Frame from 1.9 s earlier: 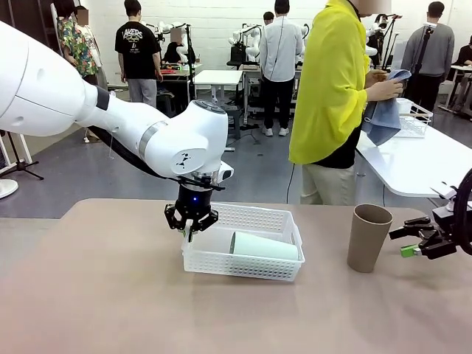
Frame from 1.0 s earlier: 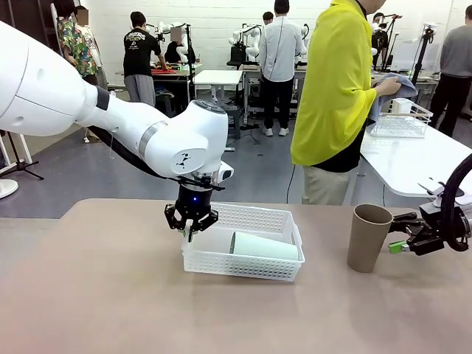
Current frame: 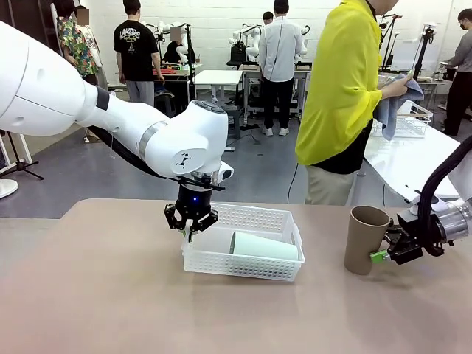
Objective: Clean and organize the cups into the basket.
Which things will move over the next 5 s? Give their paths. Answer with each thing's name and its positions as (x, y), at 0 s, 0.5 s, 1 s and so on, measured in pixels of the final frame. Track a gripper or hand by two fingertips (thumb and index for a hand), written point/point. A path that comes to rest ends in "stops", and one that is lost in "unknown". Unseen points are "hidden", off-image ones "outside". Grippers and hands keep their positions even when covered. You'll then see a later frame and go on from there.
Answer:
brown cup: (366, 240) (367, 230) (368, 220) (383, 173) (389, 158) (379, 167) (325, 189) (293, 200) (288, 202) (280, 196) (271, 200)
blue cloth: (396, 103) (399, 96) (401, 89) (404, 87) (403, 86) (399, 87) hidden (406, 92) (404, 92) (404, 100) (395, 105)
hand on the left: (410, 75)/(408, 86) (402, 74)/(407, 84) (394, 73)/(407, 81) (389, 73)/(408, 80) (391, 72)/(406, 83) (393, 69)/(403, 86) outside outside outside outside outside
hand on the right: (386, 80)/(391, 84) (387, 74)/(393, 76) (388, 69)/(395, 67) (387, 66)/(395, 63) (386, 69)/(394, 66) outside outside outside outside outside outside
robot's right gripper: (359, 241)/(372, 259) (356, 251)/(358, 255) (355, 240)/(366, 256) (370, 183)/(382, 195) (378, 168)/(387, 178) (367, 178)/(375, 189) (315, 198)/(319, 209) (299, 208)/(304, 219) (296, 207)/(301, 219) (288, 202)/(293, 214) (278, 203)/(283, 216)

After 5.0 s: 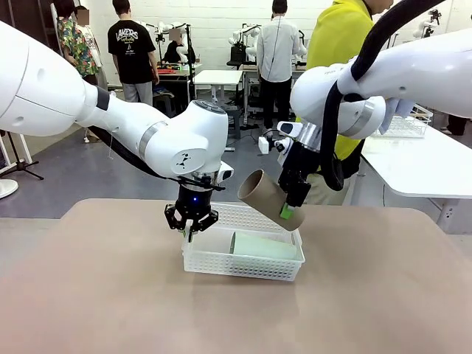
brown cup: (271, 200) (267, 205) (264, 210) (261, 215) (261, 231) stops
blue cloth: (395, 105) (397, 100) (399, 96) (402, 92) (398, 97) (390, 109) (391, 111) (391, 112) (394, 109) (396, 110) (400, 114)
hand on the left: outside outside outside (403, 62)/(404, 72) (391, 73)/(398, 78) outside outside (395, 83)/(400, 91) (402, 79)/(406, 87) (413, 72)/(416, 83) (415, 74)/(420, 84)
robot's right gripper: (278, 203)/(283, 216) (269, 205)/(274, 218) (267, 209)/(272, 224) (268, 214)/(273, 230) (268, 213)/(273, 230) (272, 191)/(277, 208) (361, 173)/(373, 196) (435, 207)/(453, 233) (452, 216)/(469, 245) stops

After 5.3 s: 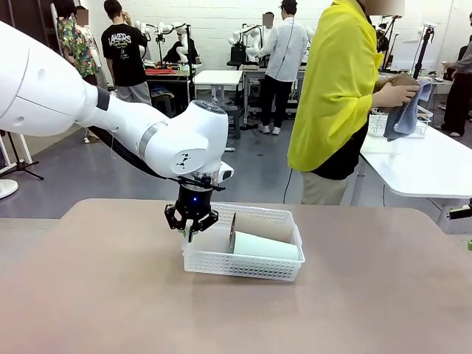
brown cup: (395, 91) (405, 176) (368, 240) (368, 244) stops
blue cloth: (407, 111) (405, 118) (403, 119) (399, 113) (392, 105) (386, 106) (380, 108) (389, 115) (400, 115) (409, 116) (425, 119)
hand on the left: (405, 86)/(419, 88) (395, 158)/(406, 172) (365, 205)/(348, 236) (383, 170)/(373, 192) (410, 100)/(419, 110) (404, 92)/(412, 99) (398, 83)/(405, 88) (405, 76)/(411, 82) (428, 75)/(434, 82) (454, 80)/(458, 87) (465, 87)/(469, 94)
hand on the right: (392, 77)/(398, 79) (406, 78)/(413, 94) (408, 77)/(414, 92) (405, 75)/(408, 87) (398, 73)/(397, 80) (392, 73)/(392, 80) (387, 74)/(388, 80) (398, 73)/(398, 77) (405, 69)/(407, 78) (416, 72)/(415, 81) (420, 80)/(418, 89)
robot's right gripper: (451, 217)/(470, 245) (451, 217)/(469, 245) (451, 217)/(469, 245) (439, 223)/(458, 251) (405, 241)/(423, 267) (395, 245)/(411, 272) (396, 245)/(412, 271) (389, 249)/(396, 268) (375, 253)/(383, 271) (371, 254)/(378, 272) (360, 254)/(368, 272)

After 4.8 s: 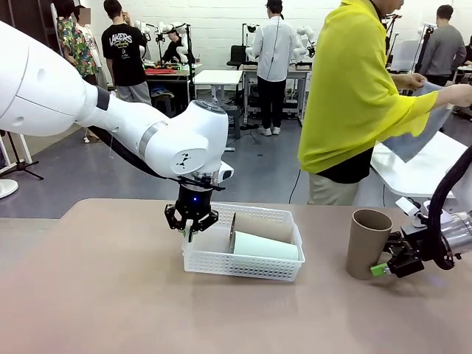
brown cup: (368, 244) (368, 244) (369, 244) (383, 199) (381, 171) (365, 162) (346, 161) (313, 194) (316, 192) (309, 195) (290, 204)
blue cloth: (414, 122) (441, 116) (421, 150) (419, 158) (421, 159) (421, 159) (422, 159) (423, 159) (428, 163) (430, 162) (431, 158)
hand on the left: (469, 86)/(471, 93) (458, 87)/(465, 96) (436, 136)/(439, 144) (437, 148)/(440, 155) outside outside outside (442, 137)/(444, 145) (441, 156)/(449, 162) (433, 156)/(442, 161) (413, 152)/(419, 157)
hand on the right: (425, 78)/(423, 86) (413, 83)/(412, 93) (401, 113)/(404, 121) outside outside outside outside outside outside outside outside
robot's right gripper: (365, 254)/(373, 272) (355, 254)/(363, 271) (353, 254)/(362, 271) (364, 220)/(370, 235) (386, 165)/(389, 177) (383, 171)/(387, 182) (327, 182)/(331, 194) (326, 207)/(330, 220) (330, 200)/(335, 216) (329, 203)/(335, 218) (300, 215)/(305, 230)

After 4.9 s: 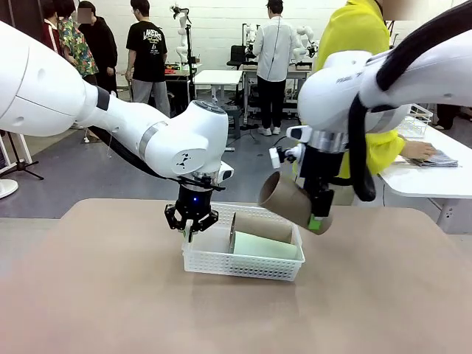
brown cup: (295, 203) (274, 210) (271, 215) (267, 218) (265, 213) (266, 218) (266, 219) stops
hand on the left: (427, 150)/(435, 153) (369, 162)/(365, 171) (356, 180)/(350, 190) (361, 181)/(354, 192) (363, 184)/(356, 195) (372, 198)/(364, 205) (369, 197)/(361, 203) (367, 196)/(358, 201) (364, 195)/(355, 198) stops
robot's right gripper: (307, 213)/(313, 228) (287, 217)/(294, 232) (283, 222)/(289, 237) (279, 224)/(285, 239) (277, 220)/(283, 235) (277, 222)/(284, 239) (275, 219)/(283, 237) (289, 193)/(296, 211) (375, 175)/(385, 196) (396, 186)/(408, 208) (393, 185)/(405, 207)

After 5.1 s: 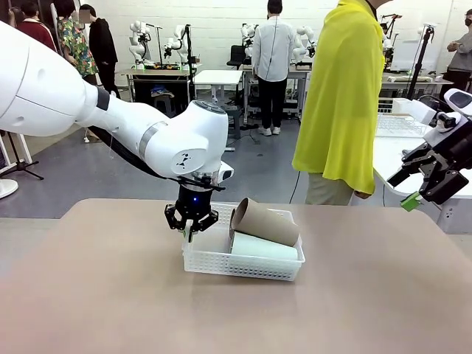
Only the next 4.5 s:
brown cup: (265, 223) (265, 223) (265, 223) (265, 223) (265, 223) (265, 223) (220, 221) (168, 223) (136, 223) (126, 222)
mint green cup: (264, 249) (264, 249) (264, 249) (264, 249) (264, 249) (264, 249) (216, 249) (157, 253) (125, 254) (116, 253)
white plastic basket: (243, 243) (243, 243) (243, 243) (243, 243) (243, 243) (243, 243) (197, 240) (138, 241) (103, 240) (93, 240)
robot's left gripper: (189, 239)/(187, 239) (189, 239)/(187, 239) (189, 239)/(187, 239) (189, 239)/(187, 239) (189, 239)/(187, 239) (189, 239)/(187, 239) (154, 236)/(152, 236) (87, 234)/(85, 234) (52, 236)/(49, 236) (39, 240)/(36, 240)
robot's right gripper: (393, 185)/(405, 207) (393, 185)/(405, 207) (452, 194)/(466, 193) outside outside stops

